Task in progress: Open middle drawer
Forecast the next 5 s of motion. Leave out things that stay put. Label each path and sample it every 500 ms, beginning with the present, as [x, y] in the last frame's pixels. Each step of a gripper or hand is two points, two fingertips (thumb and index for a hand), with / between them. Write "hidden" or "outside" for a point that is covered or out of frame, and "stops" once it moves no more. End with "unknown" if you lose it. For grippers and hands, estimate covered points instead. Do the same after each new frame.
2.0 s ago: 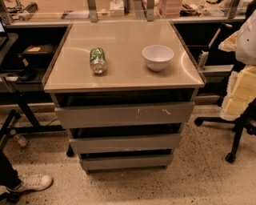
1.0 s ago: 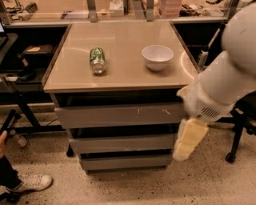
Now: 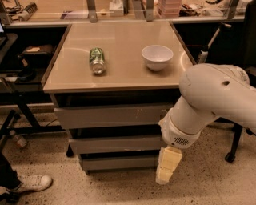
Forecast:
robot gripper: [161, 182]/[162, 168] [146, 186]/[149, 172] [129, 185]/[135, 171] [126, 181]/[132, 167] [125, 178]/[132, 164] [123, 171]/[132, 159] [124, 164]/[133, 152] [125, 162]/[134, 151] [125, 162]/[134, 150] [126, 160]/[134, 150] [128, 158]/[133, 150]
human hand: outside outside outside outside outside outside [1, 131]/[2, 141] [5, 132]/[7, 141] [9, 134]/[11, 144] [12, 136]/[14, 146] outside

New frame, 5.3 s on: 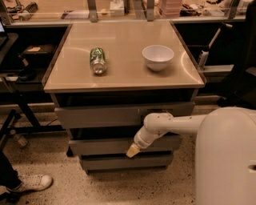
gray wooden drawer: [125, 137] [125, 139] [125, 140] [125, 141] [126, 143] [126, 145] [126, 147] [127, 148] stops
robot gripper: [129, 156]/[133, 150] [132, 153]/[134, 150] [133, 153]/[135, 150] [133, 155]/[135, 151] [134, 158]/[136, 155] [135, 162]/[137, 158] [136, 165]/[138, 161] [138, 166]/[140, 162] [140, 167]/[142, 163] stops

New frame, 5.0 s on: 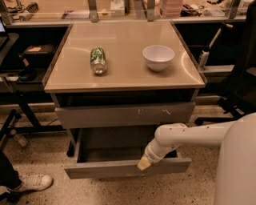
gray wooden drawer: [127, 150] [127, 151] [127, 152] [127, 153] [127, 153] [127, 154] [127, 156] [127, 157] stops
robot gripper: [140, 169]/[142, 165] [141, 171]/[143, 167] [141, 172]/[143, 167] [141, 173]/[144, 169] [141, 173]/[144, 169] [142, 176]/[144, 171] [142, 178]/[145, 173] [142, 179]/[145, 175] [143, 180]/[145, 175] [143, 181]/[146, 176] [145, 181]/[147, 177]

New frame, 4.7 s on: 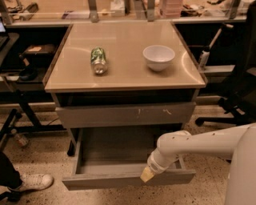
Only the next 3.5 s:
gray wooden drawer: [128, 157] [128, 159] [128, 160] [128, 160] [128, 161] [128, 163] stops
robot gripper: [144, 181]/[146, 176] [145, 183]/[148, 178] [146, 184]/[148, 179] [146, 184]/[149, 180] [146, 186]/[149, 181] [148, 187]/[150, 183] [151, 186]/[152, 183] [152, 186]/[152, 184]

